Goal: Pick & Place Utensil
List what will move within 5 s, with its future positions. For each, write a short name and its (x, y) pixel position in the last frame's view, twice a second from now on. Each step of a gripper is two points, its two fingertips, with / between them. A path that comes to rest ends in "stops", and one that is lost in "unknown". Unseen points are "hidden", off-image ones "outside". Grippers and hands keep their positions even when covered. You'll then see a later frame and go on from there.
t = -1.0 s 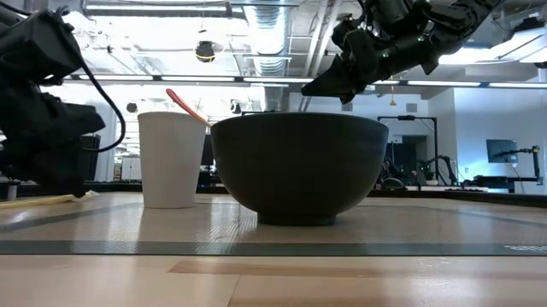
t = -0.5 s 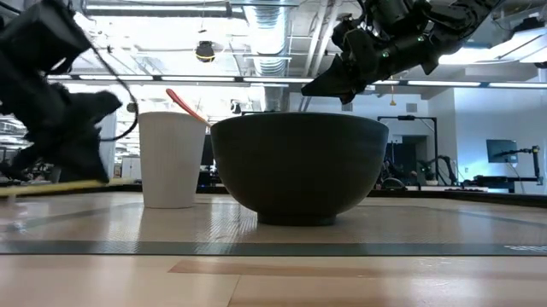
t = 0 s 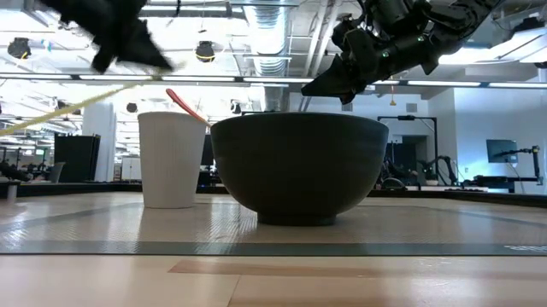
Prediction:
yellow plastic utensil: (85, 103) (178, 39) (193, 64) (207, 89) (216, 104) stops
robot's left gripper: (172, 71)/(172, 71) outside (246, 0)/(246, 0) (248, 34)/(252, 28) outside (158, 16)/(157, 14) (156, 36)/(156, 36) (141, 56)/(141, 55) (144, 63)/(144, 63) stops
robot's right gripper: (301, 90)/(301, 90) (301, 90)/(301, 90) (301, 90)/(301, 90) (302, 88)/(302, 88) (339, 46)/(339, 46) (418, 21)/(418, 21) (456, 17)/(456, 17) (444, 38)/(444, 38) (434, 56)/(434, 56) (430, 69)/(430, 69) (422, 79)/(422, 79)

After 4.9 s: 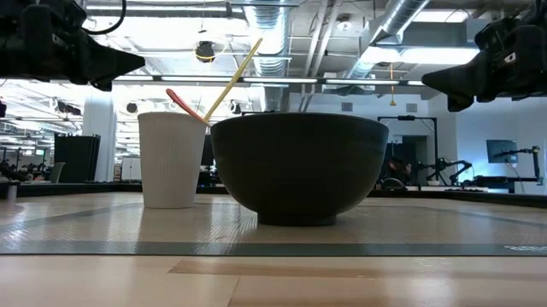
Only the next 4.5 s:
robot's left gripper: (144, 62)/(144, 62) (144, 62)/(144, 62) (144, 62)/(144, 62) (144, 62)/(144, 62) (144, 62)/(144, 62) (145, 64)/(145, 64) (148, 78)/(148, 78) (149, 83)/(149, 82) stops

